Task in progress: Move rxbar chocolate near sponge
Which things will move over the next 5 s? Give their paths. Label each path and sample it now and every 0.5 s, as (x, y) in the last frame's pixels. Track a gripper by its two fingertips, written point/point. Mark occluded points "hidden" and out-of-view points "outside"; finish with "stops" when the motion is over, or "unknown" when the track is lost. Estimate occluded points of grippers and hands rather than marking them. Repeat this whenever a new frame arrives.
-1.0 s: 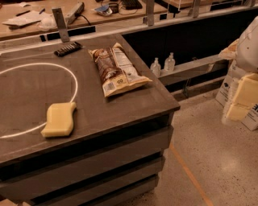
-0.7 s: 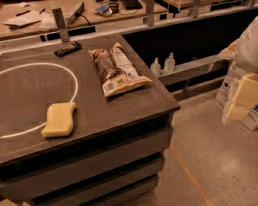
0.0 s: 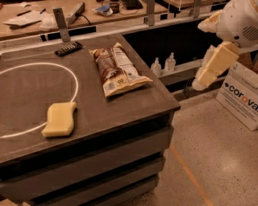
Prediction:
robot gripper with yellow fingers: (197, 89)/(194, 85) (166, 72)/(164, 69) (135, 56)/(133, 52) (115, 45)/(114, 42) (112, 45)/(111, 42) (107, 47)/(105, 44) (101, 53)/(100, 50) (93, 57)/(92, 54) (86, 60)/(85, 57) (80, 59)/(79, 56) (75, 57)/(74, 54)

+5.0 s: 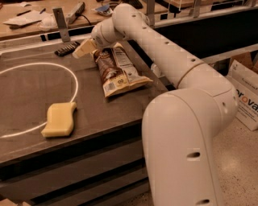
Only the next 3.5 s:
robot gripper with yellow fingers: (75, 57)/(74, 54) (71, 56)/(70, 53) (66, 56)/(65, 54) (63, 58)/(62, 55) (60, 60)/(60, 57) (66, 55)/(65, 52) (70, 52)/(69, 49) (67, 40)/(66, 37)

